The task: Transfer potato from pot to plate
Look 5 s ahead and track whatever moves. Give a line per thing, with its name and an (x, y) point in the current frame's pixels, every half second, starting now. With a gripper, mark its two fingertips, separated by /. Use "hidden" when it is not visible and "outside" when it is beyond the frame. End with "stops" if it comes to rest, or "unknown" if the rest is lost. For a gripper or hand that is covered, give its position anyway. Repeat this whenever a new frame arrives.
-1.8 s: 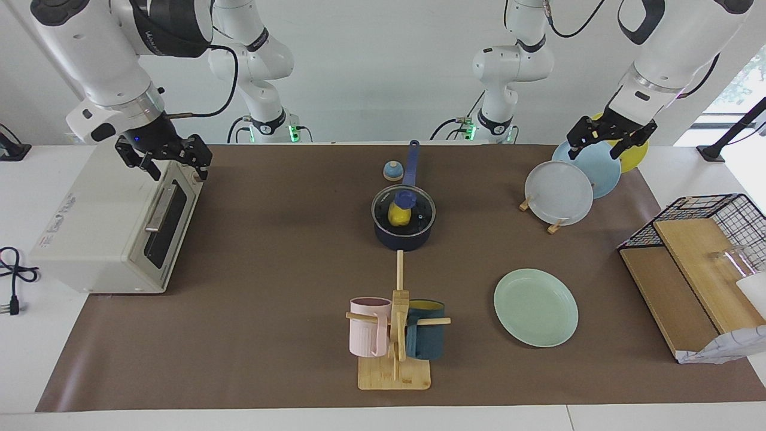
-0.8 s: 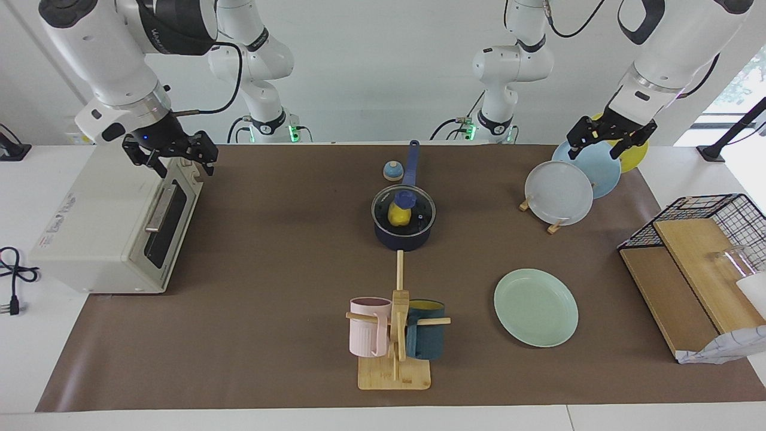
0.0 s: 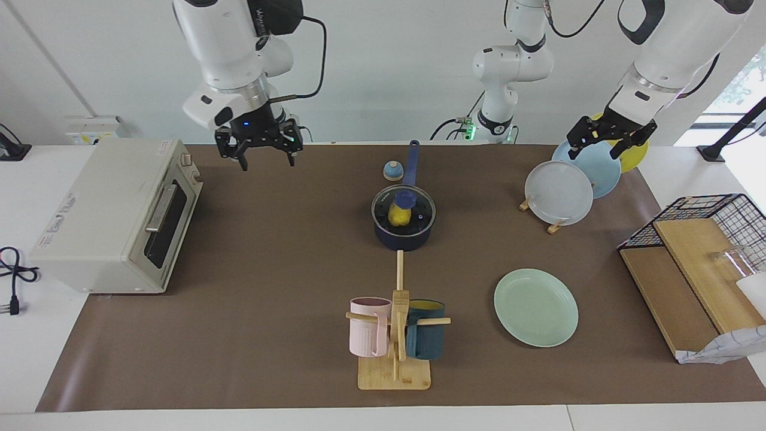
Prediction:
glass lid with blue knob: (403, 211) (403, 211) (403, 211) (403, 211) (403, 211) (403, 211) (400, 211) (359, 224) (278, 248) (244, 265) (248, 271)
robot's left gripper: (574, 157)/(613, 155) (574, 157)/(613, 155) (574, 157)/(613, 155) (574, 157)/(613, 155) (574, 157)/(613, 155) (574, 156)/(613, 155) (574, 156)/(613, 155) (573, 156)/(612, 155) (572, 155)/(611, 154) (556, 154)/(596, 155) (474, 156)/(513, 157)
robot's right gripper: (319, 171)/(359, 168) (391, 192)/(426, 189) (392, 201)/(424, 197) (388, 199)/(419, 195) (390, 200)/(419, 197) (394, 202)/(417, 199) (393, 203)/(416, 200) (358, 210)/(383, 208) (265, 238)/(293, 234) (224, 261)/(250, 257) (232, 264)/(256, 261)

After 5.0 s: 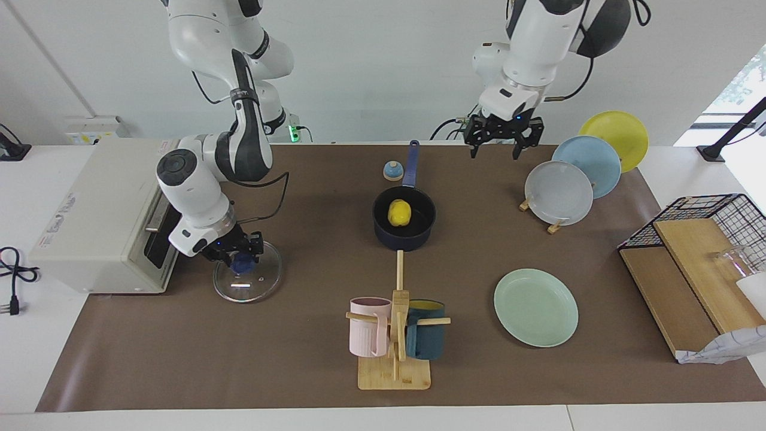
yellow potato: (400, 213) (400, 213) (400, 213) (400, 213) (400, 213) (400, 213) (400, 213) (401, 211) (438, 211) (504, 240) (542, 288)
robot's left gripper: (476, 156)/(515, 157) (404, 173)/(438, 174) (388, 195)/(421, 198) (389, 203)/(421, 208) (388, 211)/(418, 215) (385, 213)/(415, 216) (389, 215)/(408, 218) (389, 215)/(409, 217) (416, 205)/(438, 205) (519, 240)/(543, 239) (535, 292)/(557, 291)
robot's right gripper: (232, 264)/(256, 261) (232, 264)/(258, 261) (213, 248)/(251, 242) (185, 207)/(227, 202) (171, 182)/(213, 178) (160, 173)/(202, 170) stops

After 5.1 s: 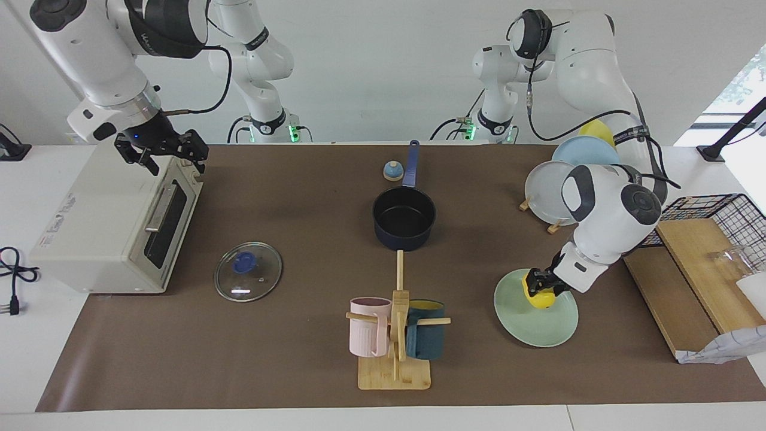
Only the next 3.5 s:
robot's left gripper: (533, 294)/(554, 293) (525, 299)/(546, 299) (526, 297)/(557, 298) (579, 233)/(618, 232) (594, 157)/(636, 155) (579, 158)/(619, 157) stops

